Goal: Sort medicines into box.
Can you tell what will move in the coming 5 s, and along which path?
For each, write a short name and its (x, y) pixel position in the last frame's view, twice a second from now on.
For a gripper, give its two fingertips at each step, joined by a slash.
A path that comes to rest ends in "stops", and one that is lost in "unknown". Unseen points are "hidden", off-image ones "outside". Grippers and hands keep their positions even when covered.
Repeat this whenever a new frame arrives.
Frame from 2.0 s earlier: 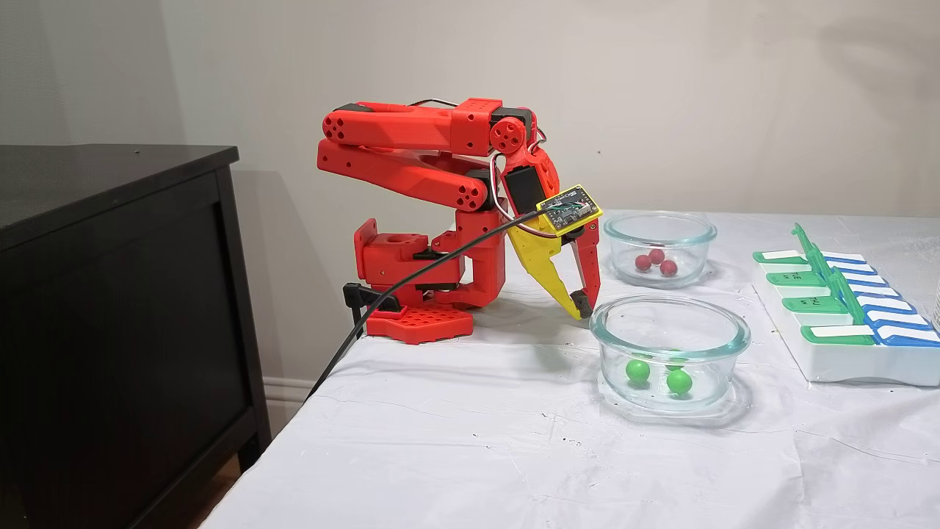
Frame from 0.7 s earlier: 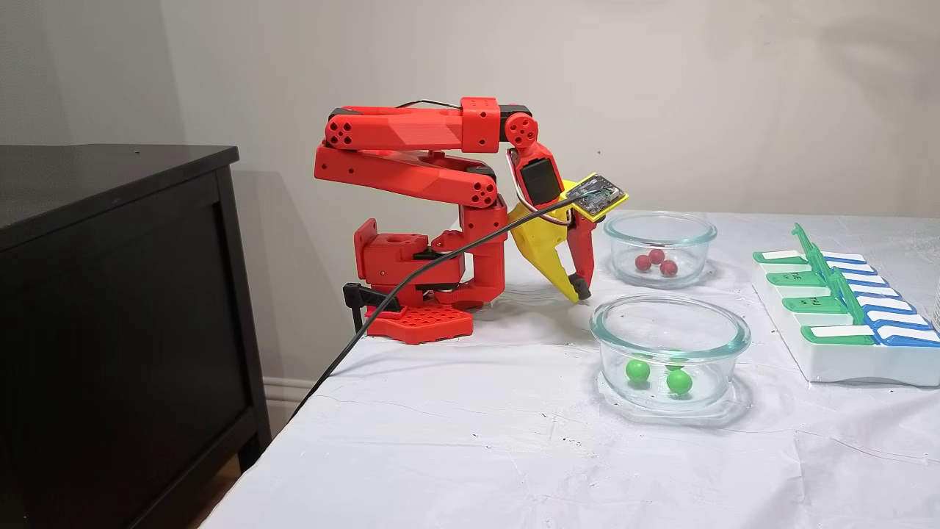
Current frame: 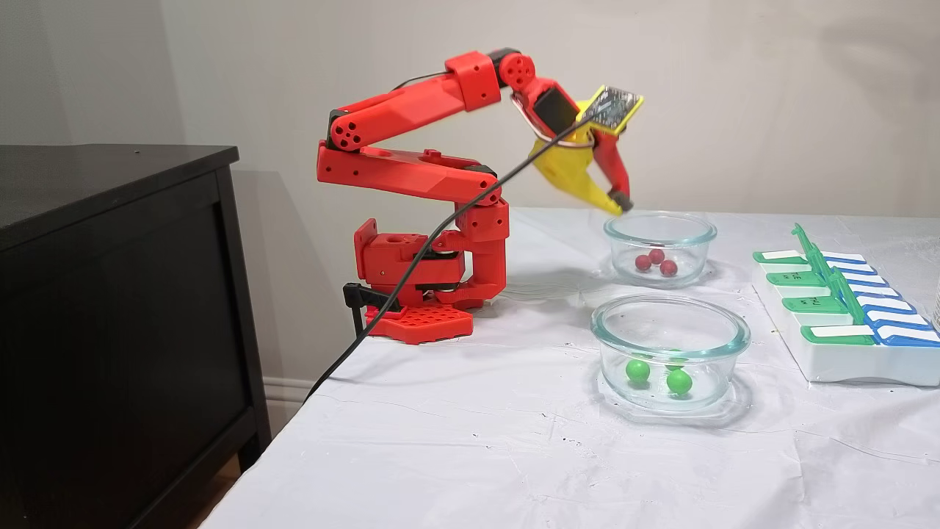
red ball: (656, 256) (656, 256) (656, 256) (656, 256) (656, 256) (656, 256) (656, 256) (656, 256) (656, 256) (656, 256) (659, 233)
yellow and red gripper: (618, 213)/(629, 207) (639, 176)/(648, 172) (640, 199)/(650, 196) (646, 213)/(658, 210) (656, 220)/(670, 216) (653, 234)/(668, 229) (649, 241)/(667, 238) (643, 250)/(662, 245) (637, 257)/(660, 254) (642, 257)/(661, 254) (646, 236)/(664, 231)

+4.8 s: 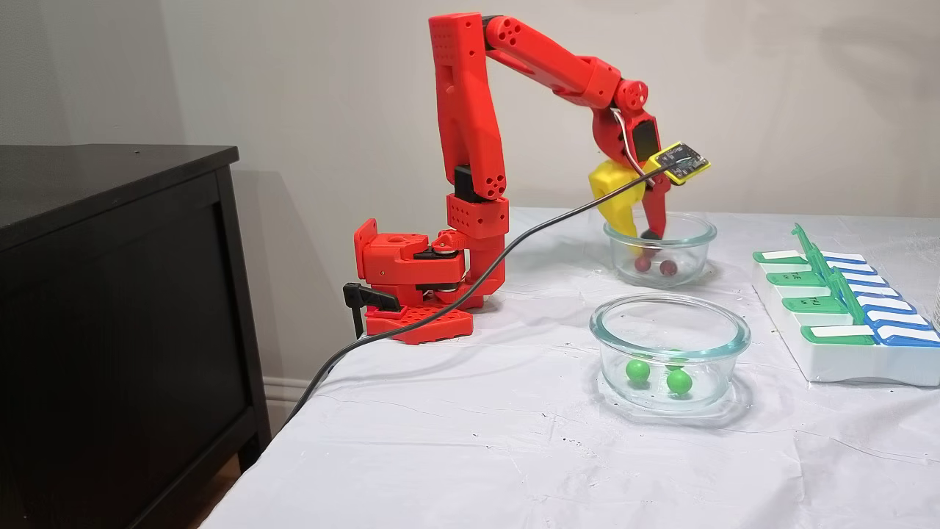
red ball: (649, 250) (673, 207) (717, 224) (761, 241) hidden hidden hidden hidden hidden hidden hidden
yellow and red gripper: (636, 253)/(654, 248) (661, 212)/(680, 204) (706, 228)/(725, 220) (750, 245)/(769, 236) (769, 249)/(794, 235) (765, 244)/(783, 235) (689, 212)/(699, 210) (636, 227)/(656, 227) (628, 241)/(649, 241) (629, 256)/(652, 254) (632, 265)/(654, 262)

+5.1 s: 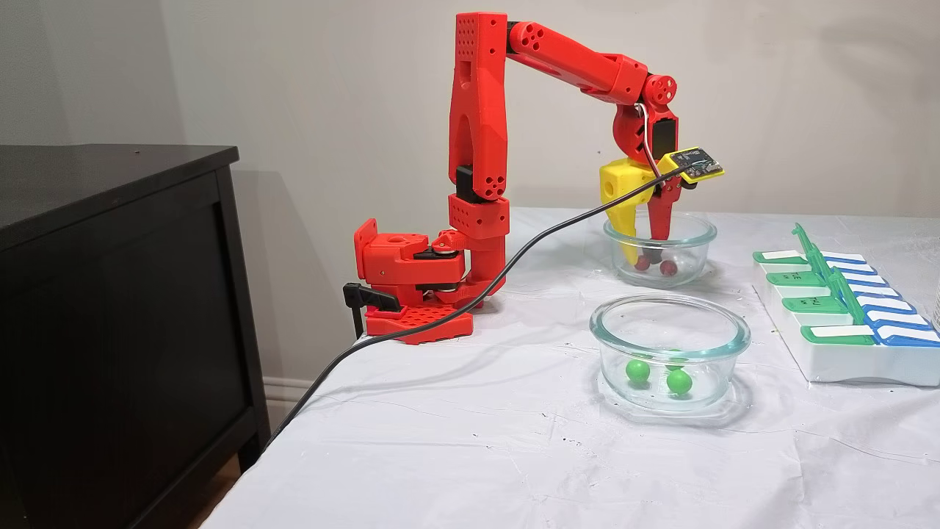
red ball: (642, 264) (646, 263) (649, 252) (669, 208) (731, 201) hidden hidden hidden hidden hidden hidden
yellow and red gripper: (633, 266)/(654, 263) (637, 270)/(658, 266) (638, 260)/(659, 255) (658, 216)/(679, 211) (726, 218)/(747, 209) (740, 251)/(768, 242) (755, 283)/(788, 276) (744, 278)/(773, 271) (695, 215)/(705, 210) (647, 237)/(666, 235) (646, 260)/(672, 255)

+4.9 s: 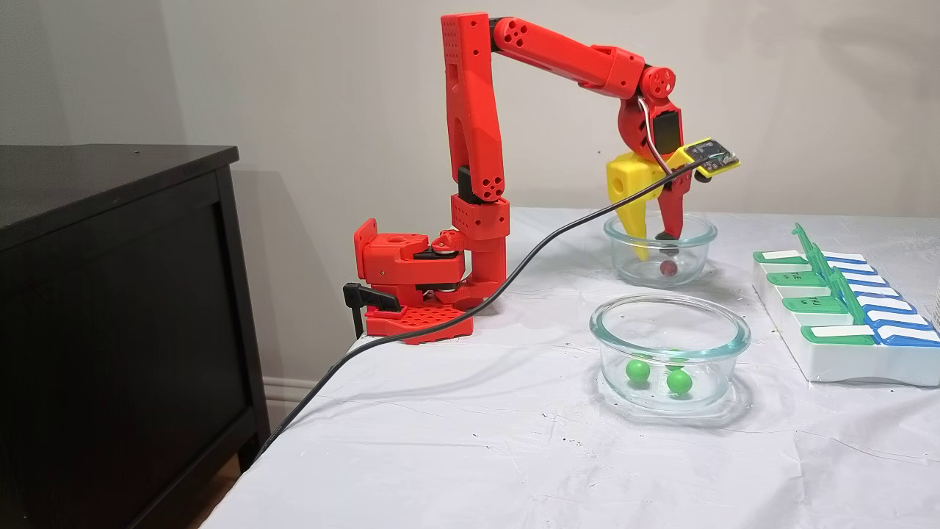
red ball: (668, 267) (674, 267) (679, 267) (684, 267) (684, 267) (684, 267) (680, 270) (682, 270) (685, 263) (697, 228) (708, 192)
yellow and red gripper: (643, 259)/(670, 254) (656, 266)/(681, 259) (667, 271)/(689, 263) (671, 274)/(690, 265) (668, 275)/(692, 257) (665, 267)/(684, 259) (670, 273)/(684, 263) (675, 277)/(688, 267) (682, 274)/(693, 263) (693, 238)/(705, 226) (703, 203)/(718, 188)

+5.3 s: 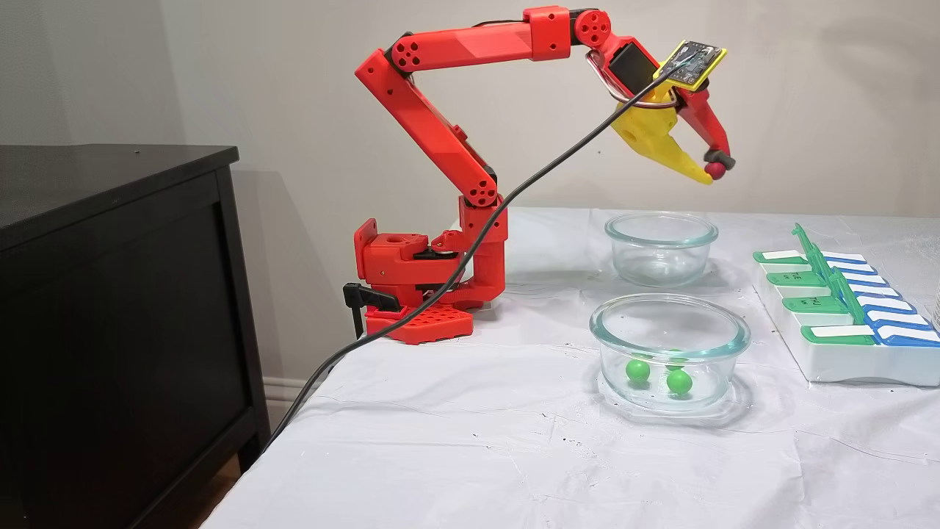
red ball: (715, 170) (770, 242) (803, 296) hidden hidden hidden hidden hidden hidden hidden hidden
yellow and red gripper: (709, 182)/(726, 166) (763, 255)/(783, 240) (793, 309)/(815, 294) (806, 322)/(839, 303) (788, 316)/(825, 298) (737, 299)/(756, 292) (691, 304)/(714, 304) (666, 317)/(701, 319) (652, 334)/(696, 335) (649, 343)/(696, 345) (653, 349)/(699, 351)

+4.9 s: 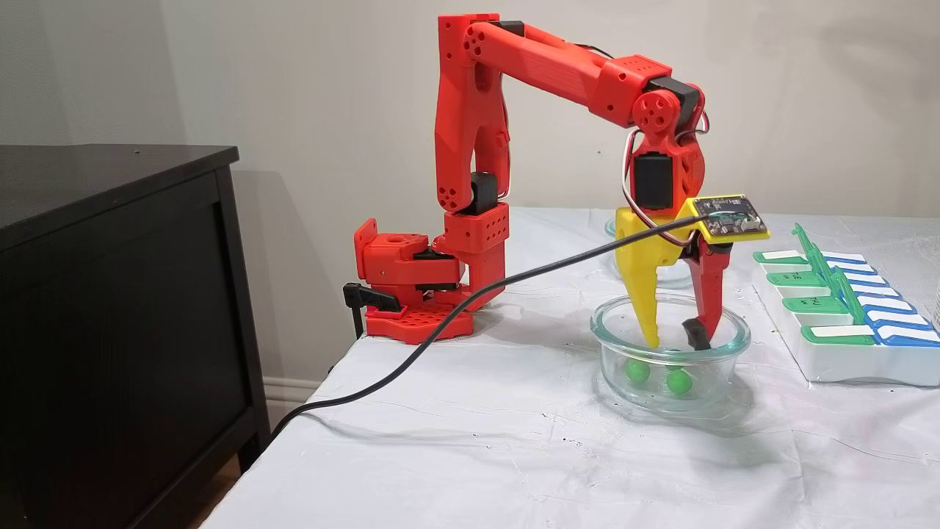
green ball: (674, 360) (674, 360) (674, 360) (668, 359) (665, 358) (679, 320) (705, 259) (731, 212) (753, 225) (760, 253) (767, 253)
yellow and red gripper: (654, 348)/(701, 351) (652, 353)/(692, 353) (652, 359)/(692, 359) (646, 365)/(683, 367) (648, 365)/(679, 367) (666, 329)/(692, 327) (695, 270)/(716, 261) (724, 225)/(741, 210) (749, 239)/(765, 225) (756, 267)/(772, 252) (764, 267)/(780, 251)

